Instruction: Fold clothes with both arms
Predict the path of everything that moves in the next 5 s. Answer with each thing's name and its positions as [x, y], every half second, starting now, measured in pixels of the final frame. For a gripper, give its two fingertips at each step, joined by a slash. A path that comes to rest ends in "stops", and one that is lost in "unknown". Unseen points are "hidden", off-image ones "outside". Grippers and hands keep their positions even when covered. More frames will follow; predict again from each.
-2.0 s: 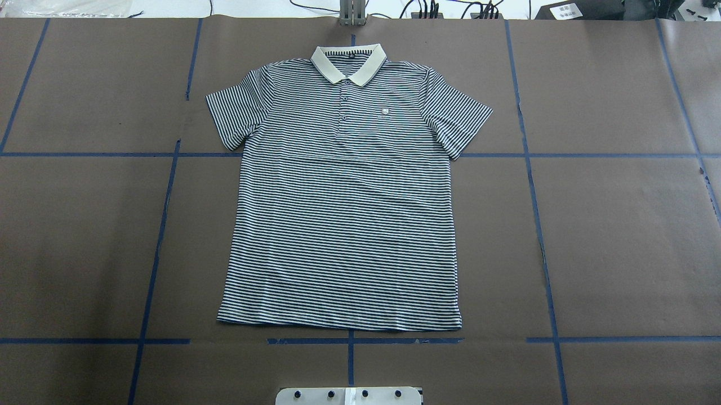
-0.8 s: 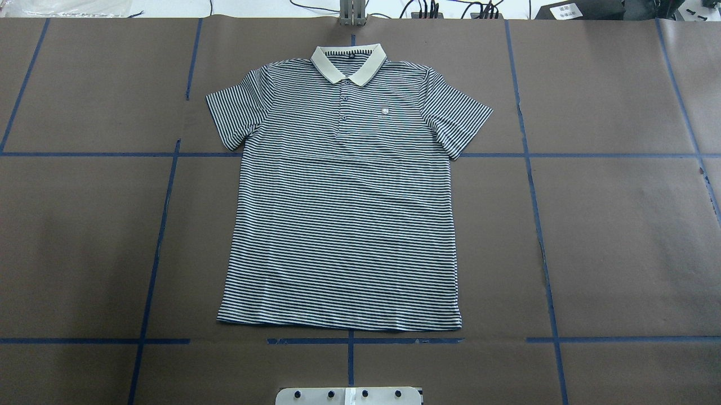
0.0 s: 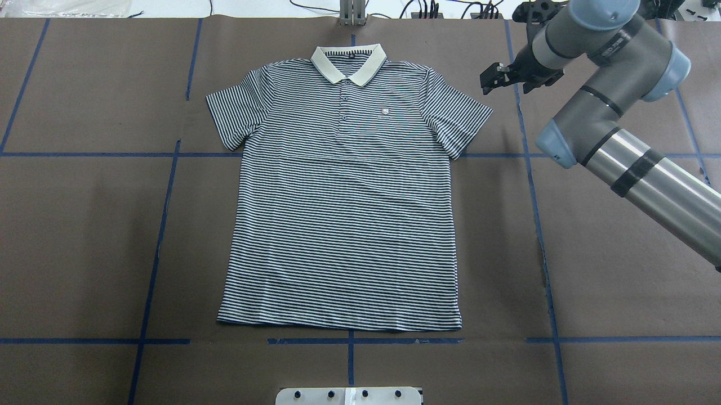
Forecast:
robot's left gripper: outside outside/[3, 84] outside/[17, 80] outside/[18, 78] outside/[18, 78] outside/[18, 79] outside/[19, 77] outside/[20, 75] outside/[34, 68] [116, 79]/[157, 80] [179, 93]/[215, 89]
robot's right gripper: [492, 91]/[529, 89] [458, 95]/[494, 96] [465, 102]/[499, 102] [468, 104]/[493, 103] [474, 102]/[477, 101] [445, 93]/[445, 93] [395, 100]/[395, 100] [386, 92]/[386, 92] [375, 88]/[385, 87] [380, 91]/[419, 90] [395, 87]/[437, 89]

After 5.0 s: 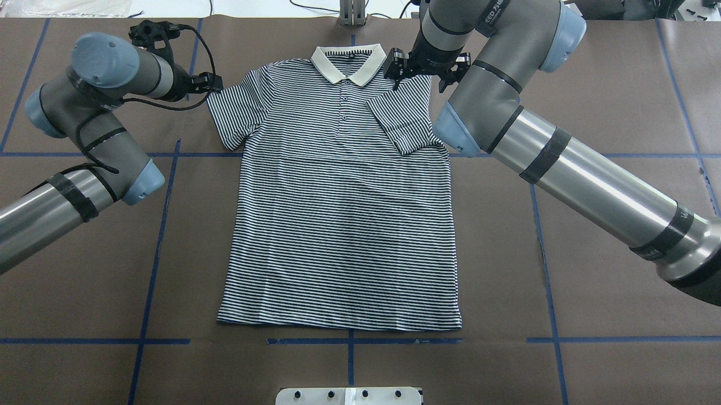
robot's left gripper: [180, 93]/[217, 89] [195, 97]/[229, 94] [198, 99]/[228, 96] [208, 99]/[228, 98] [226, 92]/[227, 92] [272, 84]/[273, 84] [313, 104]/[314, 103] [301, 99]/[322, 92] [262, 84]/[299, 75] [260, 106]/[296, 97] [263, 126]/[297, 119]
robot's right gripper: [395, 87]/[437, 89] [404, 91]/[446, 93] [405, 91]/[446, 93] [407, 93]/[449, 94] [411, 95]/[452, 97] [416, 99]/[457, 100] stops

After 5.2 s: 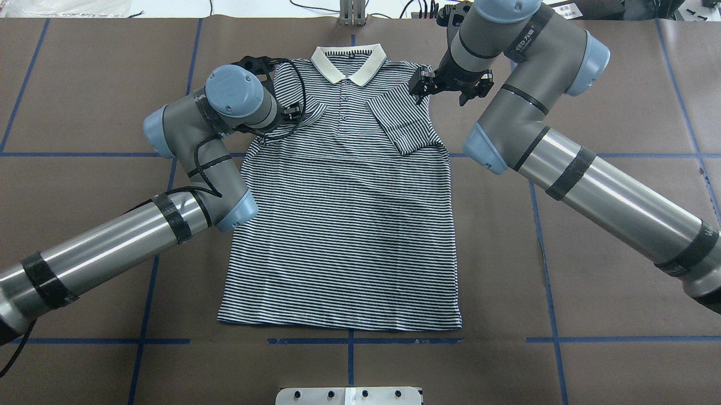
robot's left gripper: [263, 127]/[296, 120] [272, 125]/[293, 121] [274, 122]/[293, 119] [271, 122]/[297, 117] [248, 134]/[287, 129] [204, 164]/[247, 162] [195, 169]/[238, 168] stops
robot's right gripper: [419, 102]/[458, 103] [419, 102]/[459, 103] [420, 103]/[460, 104] [423, 104]/[462, 105] [429, 112]/[469, 114] [442, 206]/[483, 211] [433, 296]/[476, 304] [438, 313]/[481, 321] [439, 320]/[476, 326] [439, 318]/[475, 324] [434, 315]/[465, 320]

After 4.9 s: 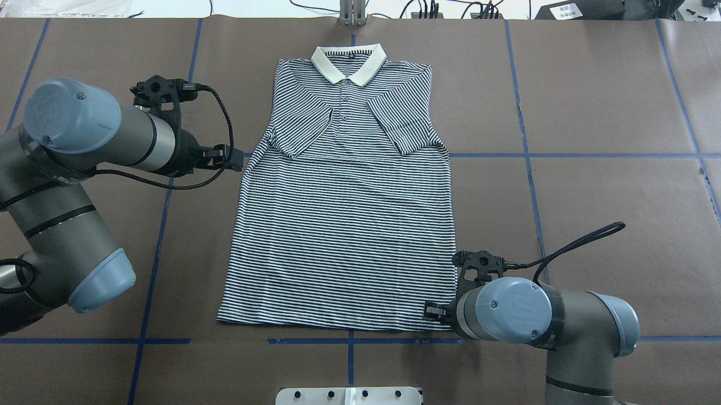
robot's left gripper: [195, 167]/[239, 166] [195, 167]/[239, 166] [195, 167]/[239, 166] [192, 184]/[235, 177] [197, 287]/[239, 268] [207, 336]/[247, 317] [209, 332]/[246, 313] [207, 326]/[244, 308] [205, 324]/[240, 307] [216, 319]/[232, 311] [225, 316]/[227, 315]
robot's right gripper: [434, 316]/[466, 321] [436, 313]/[462, 318] [446, 314]/[450, 314] [445, 307]/[446, 308] [443, 303]/[444, 303] stops

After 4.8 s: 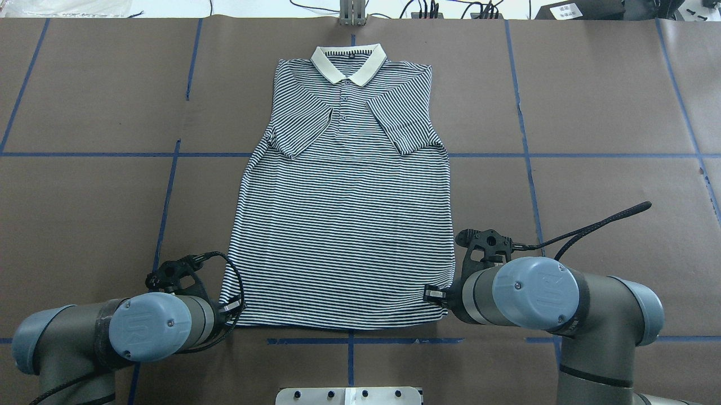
striped polo shirt: [346, 198] [345, 201] [345, 207] [341, 251] [340, 253] [339, 227] [338, 201] [337, 175] [338, 169] stops
robot's left gripper: [219, 318]/[230, 313] [228, 314]/[230, 313] [223, 320]/[225, 319] [211, 379]/[213, 378] [216, 362]/[218, 361] [223, 261]/[225, 260] [224, 180]/[225, 179] [234, 134]/[236, 134] [231, 125]/[232, 124] [232, 123]/[234, 123] [241, 123]/[242, 123]
robot's right gripper: [443, 302]/[444, 302] [443, 301]/[444, 302] [451, 313]/[452, 313] [465, 357]/[466, 357] [463, 322]/[464, 322] [448, 223]/[449, 223] [445, 149]/[446, 149] [424, 106]/[425, 106] [426, 90]/[427, 90] [428, 89]/[429, 89] [421, 91]/[422, 91]

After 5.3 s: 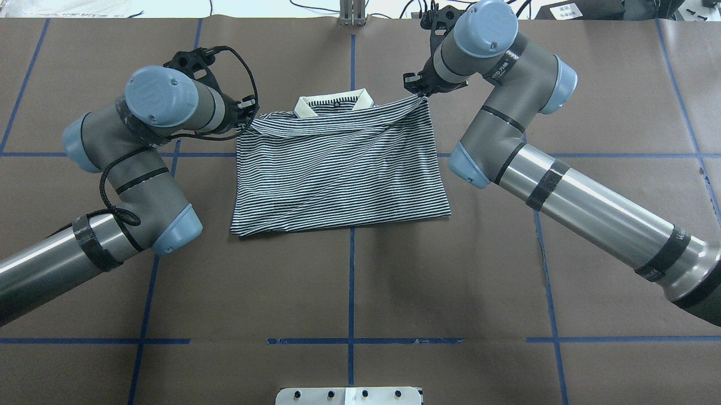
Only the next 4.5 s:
striped polo shirt: [339, 166] [339, 168] [339, 168] [339, 168] [339, 168] [347, 176] [358, 187] [410, 250] [429, 288] [427, 290]
robot's left gripper: [238, 120]/[244, 117] [196, 96]/[234, 81] [191, 88]/[233, 72] [191, 86]/[234, 70] [191, 86]/[234, 69] [191, 86]/[234, 69] [193, 85]/[236, 68] [204, 95]/[248, 79] [216, 116]/[259, 102] [259, 229]/[299, 208]
robot's right gripper: [420, 94]/[425, 94] [416, 115]/[447, 115] [423, 164]/[460, 170] [422, 195]/[458, 199] [426, 203]/[449, 206] [436, 209]/[437, 209] [448, 237]/[449, 237] [501, 330]/[501, 330] [513, 389]/[521, 389] [462, 327]/[505, 332]

